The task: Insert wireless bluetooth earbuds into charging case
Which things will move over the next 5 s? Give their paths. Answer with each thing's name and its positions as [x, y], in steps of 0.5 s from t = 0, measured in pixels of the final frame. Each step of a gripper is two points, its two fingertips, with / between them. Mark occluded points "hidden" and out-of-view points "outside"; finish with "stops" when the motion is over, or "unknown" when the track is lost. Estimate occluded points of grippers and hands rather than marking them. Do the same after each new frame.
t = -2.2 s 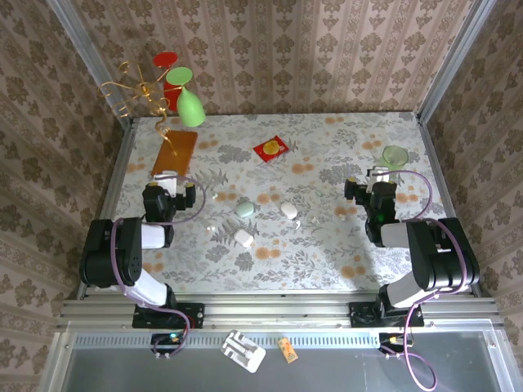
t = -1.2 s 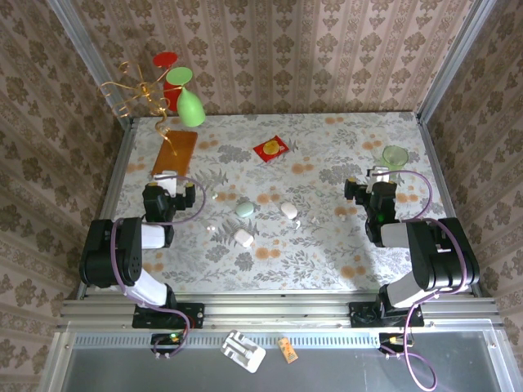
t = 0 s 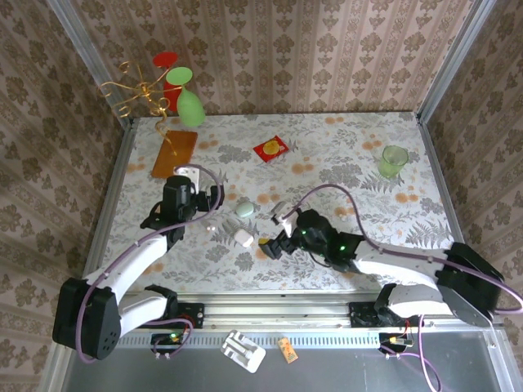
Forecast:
white hinged charging case: [244, 238] [244, 238] [244, 238] hidden hidden hidden [260, 238] [259, 235] [261, 224] [263, 212] [264, 205]
robot's left gripper: [190, 185]/[218, 185] [188, 187]/[216, 186] [185, 191]/[214, 190] [184, 192]/[213, 191] [184, 193]/[213, 191] [187, 197]/[215, 196] [196, 201]/[223, 202] [201, 202]/[228, 202] [228, 202]/[243, 200] [258, 206]/[263, 206] [261, 202]/[264, 203]
robot's right gripper: [261, 237]/[281, 214] [242, 249]/[259, 228] [239, 243]/[251, 229] [239, 242]/[248, 230] [242, 240]/[249, 231] [258, 240]/[263, 231] [260, 245]/[265, 232] [263, 243]/[266, 233] [264, 222]/[268, 211] [264, 205]/[267, 193] [264, 206]/[267, 194]

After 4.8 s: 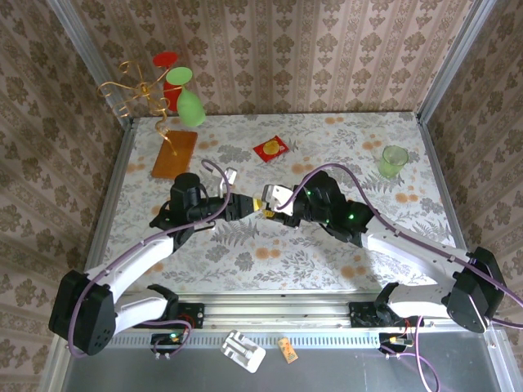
robot's left gripper: [260, 203]/[263, 203] [262, 201]/[263, 202] [263, 203]/[264, 207] [266, 207]/[266, 212] [266, 209]/[266, 214] [263, 207]/[264, 213] stops
robot's right gripper: [264, 207]/[267, 195] [263, 204]/[266, 191] [269, 207]/[278, 178] [270, 206]/[279, 178] [274, 195]/[286, 169] [281, 187]/[298, 161] [308, 191]/[326, 188] [312, 210]/[325, 209] [312, 214]/[322, 212] [309, 218]/[320, 215] [307, 223]/[317, 221]

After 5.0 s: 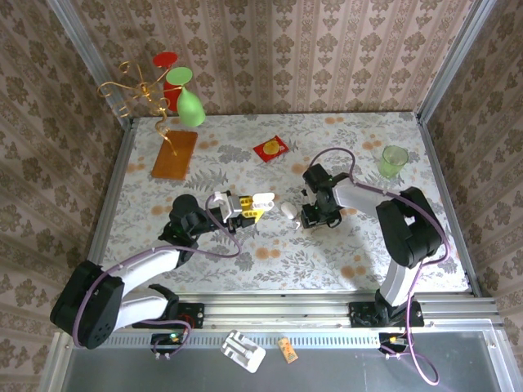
white hinged charging case: [263, 202] [264, 203] [264, 203] [263, 203] [266, 204] [272, 198] [275, 196] stops
robot's left gripper: [261, 204]/[263, 209] [262, 205]/[264, 210] [261, 205]/[263, 210] [261, 205]/[263, 210] [265, 207]/[266, 211] [271, 203]/[272, 207] [273, 199]/[275, 203] [276, 198]/[277, 202] stops
robot's right gripper: [307, 223]/[317, 221] [307, 218]/[317, 215] [309, 220]/[316, 218] [311, 219]/[316, 217] [307, 194]/[311, 191] [295, 184]/[299, 180] [283, 188]/[287, 184] [280, 188]/[284, 184] [281, 188]/[285, 184] [279, 193]/[284, 187] [276, 195]/[289, 179]

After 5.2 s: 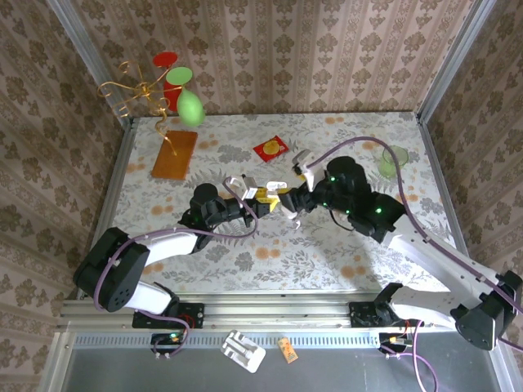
white hinged charging case: [276, 191] [276, 190] [276, 190] [271, 190] [263, 193] [260, 198] stops
white wireless earbud: [277, 194] [279, 193] [278, 192] [274, 192] [267, 195] [263, 200] stops
white wireless earbud: [297, 223] [297, 223] [297, 223] [297, 223] [297, 223] hidden hidden hidden [306, 231] [304, 232] [298, 231]
robot's left gripper: [275, 195]/[277, 199] [275, 194]/[277, 198] [275, 192]/[277, 197] [270, 191]/[272, 196] [261, 196]/[263, 201] [258, 200]/[260, 206] stops
robot's right gripper: [280, 189]/[295, 173] [287, 185]/[303, 176] [285, 191]/[300, 183] [308, 191]/[325, 190] [301, 222]/[319, 222] [297, 220]/[308, 219] [301, 222]/[309, 220] [298, 229]/[306, 225] [303, 223]/[310, 220] [307, 224]/[312, 222] [301, 230]/[306, 228]

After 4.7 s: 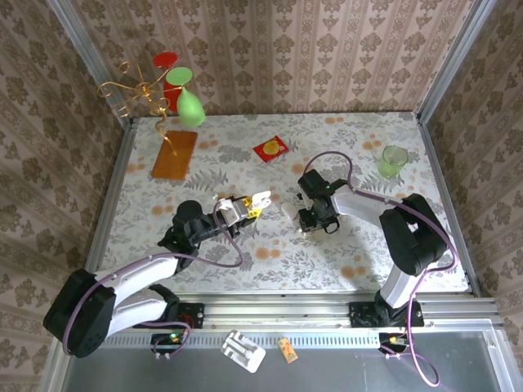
white hinged charging case: [261, 200] [261, 200] [262, 201] [261, 200] [257, 199] [251, 200] [234, 197] [230, 199] stops
white wireless earbud: [264, 202] [265, 202] [265, 202] [264, 201] [260, 201] [254, 202] [238, 198] [235, 200] stops
white wireless earbud: [302, 232] [296, 230] [289, 228] [286, 227] [286, 226] [286, 226] [286, 226] hidden hidden hidden hidden
white oval earbud case: [288, 210] [288, 210] [288, 210] [288, 210] hidden [272, 205] [273, 203] hidden hidden hidden [273, 203]
robot's left gripper: [259, 202]/[261, 207] [260, 203]/[262, 208] [260, 203]/[262, 208] [258, 202]/[261, 207] [254, 201]/[257, 206] [250, 203]/[253, 208] [230, 200]/[234, 204] [228, 203]/[232, 207] stops
robot's right gripper: [305, 226]/[311, 224] [296, 231]/[301, 229] [290, 225]/[295, 225] [288, 222]/[296, 221] [272, 213]/[283, 212] [275, 214]/[286, 211] [278, 222]/[286, 216] [278, 227]/[285, 220] [280, 228]/[286, 221] stops

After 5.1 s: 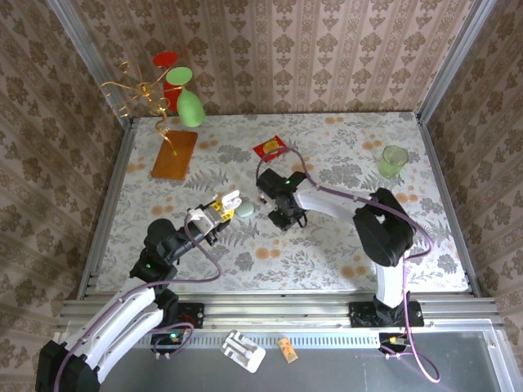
white hinged charging case: [231, 200] [243, 197] [251, 191] [252, 189] [250, 186] [249, 183] [249, 183] stops
white wireless earbud: [235, 201] [247, 198] hidden hidden hidden hidden hidden hidden [254, 182] stops
robot's left gripper: [229, 204]/[232, 208] [240, 200]/[244, 205] [251, 193]/[255, 197] [253, 189]/[256, 194] [251, 186]/[255, 190] stops
robot's right gripper: [283, 222]/[287, 219] [273, 193]/[277, 191] [252, 188]/[255, 186] [248, 188]/[250, 186] [245, 186]/[247, 184] [243, 185]/[245, 184] [245, 183]/[249, 182] [245, 184]/[254, 182] [256, 180]/[270, 172] [253, 187]/[270, 179] [255, 184]/[266, 180]

